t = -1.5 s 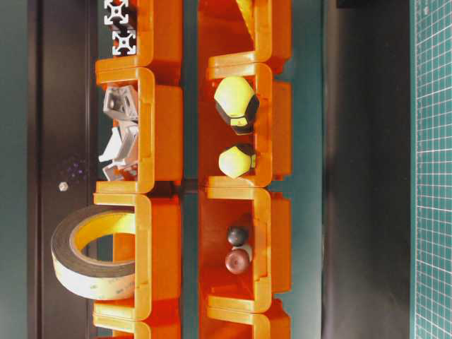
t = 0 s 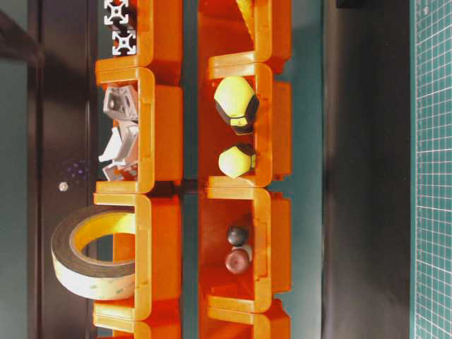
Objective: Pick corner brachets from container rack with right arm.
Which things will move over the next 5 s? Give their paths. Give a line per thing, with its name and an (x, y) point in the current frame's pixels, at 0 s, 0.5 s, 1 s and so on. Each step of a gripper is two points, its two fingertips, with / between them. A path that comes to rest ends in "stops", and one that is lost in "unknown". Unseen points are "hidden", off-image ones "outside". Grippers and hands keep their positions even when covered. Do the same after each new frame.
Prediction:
silver corner bracket: (112, 147) (113, 149) (113, 151) (113, 154) (111, 156) (76, 155) (23, 151) hidden (33, 22) (316, 69) (410, 149)
black robot gripper: (38, 62)/(42, 52) (67, 93)/(71, 82) (95, 123)/(100, 112) (118, 149)/(123, 136) (116, 150)/(121, 138) (80, 151)/(84, 139) (27, 150)/(30, 138) outside (18, 15)/(27, 2) (311, 79)/(325, 53) (401, 150)/(417, 118)

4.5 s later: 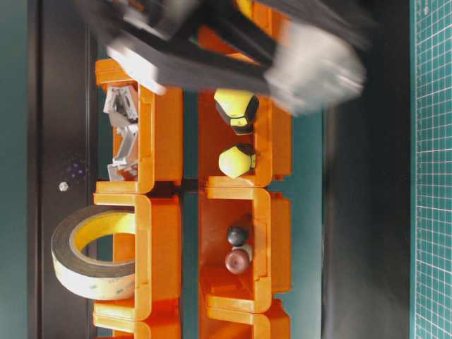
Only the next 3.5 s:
silver corner bracket: (316, 69) (410, 149) (446, 179) hidden hidden hidden hidden hidden
black robot gripper: (311, 79)/(325, 53) (401, 150)/(417, 118) (435, 175)/(451, 143) (438, 176)/(451, 141) (314, 117)/(328, 72) outside outside outside

